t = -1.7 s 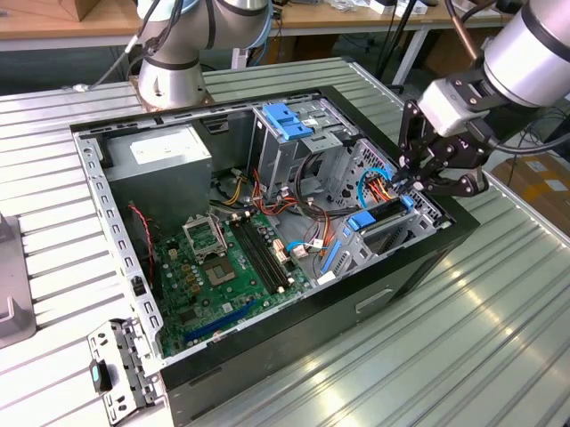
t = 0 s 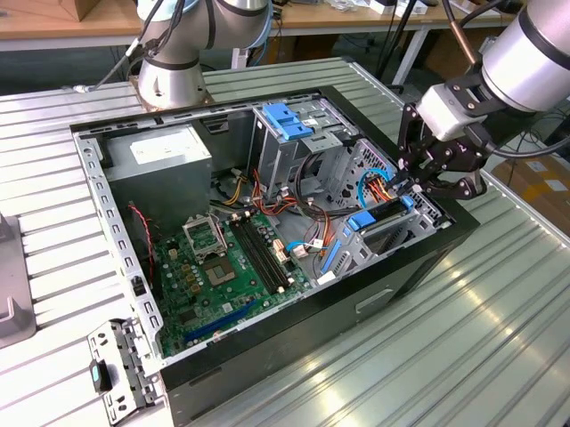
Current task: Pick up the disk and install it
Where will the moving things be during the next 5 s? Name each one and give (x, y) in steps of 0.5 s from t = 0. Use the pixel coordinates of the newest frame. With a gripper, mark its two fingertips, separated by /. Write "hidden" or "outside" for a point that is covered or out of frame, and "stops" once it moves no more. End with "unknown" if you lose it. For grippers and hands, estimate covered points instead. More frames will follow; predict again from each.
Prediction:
gripper: (400, 183)/(406, 192) (403, 187)/(403, 187) (403, 187)/(403, 187) (403, 187)/(403, 187) (400, 183)/(406, 192) (390, 172)/(398, 185) (389, 179)/(392, 183) (389, 183)/(391, 186) (392, 188)/(395, 192) stops

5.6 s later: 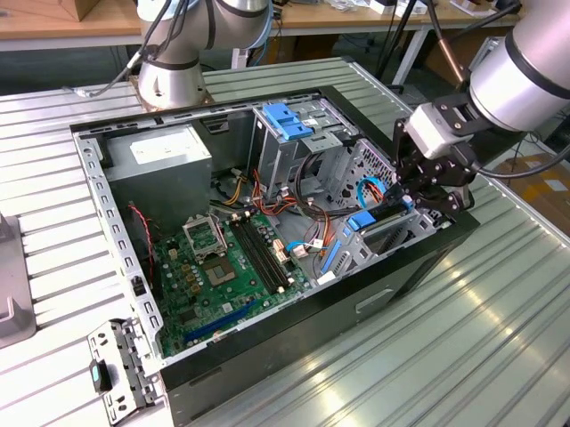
gripper: (392, 195)/(394, 199) (391, 197)/(393, 201) (391, 198)/(394, 202) (391, 199)/(393, 202) (391, 199)/(393, 203) (390, 200)/(393, 204) (390, 201)/(392, 205) (389, 203)/(391, 207) (388, 204)/(391, 207) (386, 200)/(394, 212) (387, 195)/(395, 207)

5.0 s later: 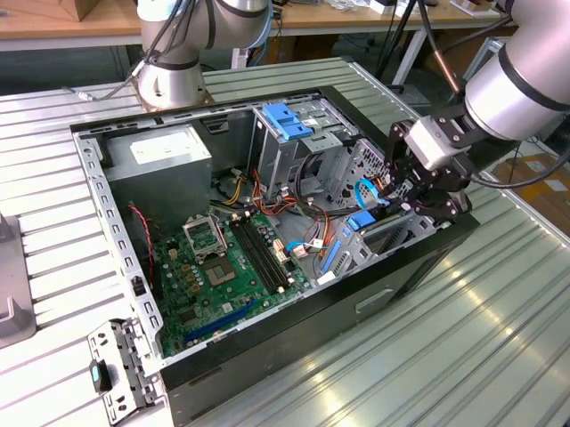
gripper: (387, 195)/(395, 207) (389, 189)/(397, 201) (393, 193)/(394, 196) (394, 196)/(394, 196) (394, 197)/(394, 198) (392, 199)/(392, 200) (392, 201)/(392, 201) (391, 202)/(391, 202) (392, 200)/(393, 200) (397, 196)/(397, 196) (405, 190)/(405, 190)

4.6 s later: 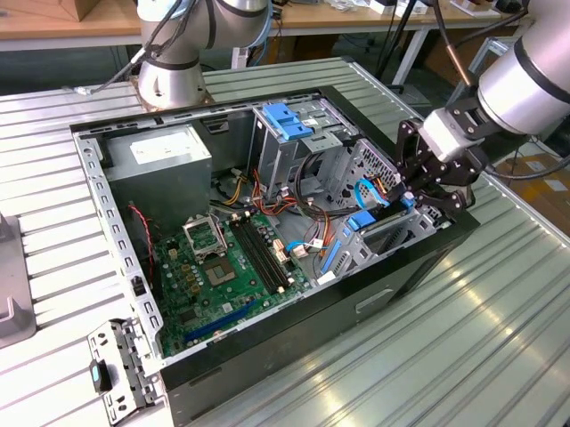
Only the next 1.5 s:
gripper: (398, 195)/(398, 195) (407, 189)/(407, 189) (417, 183)/(417, 183) (426, 177)/(426, 177)

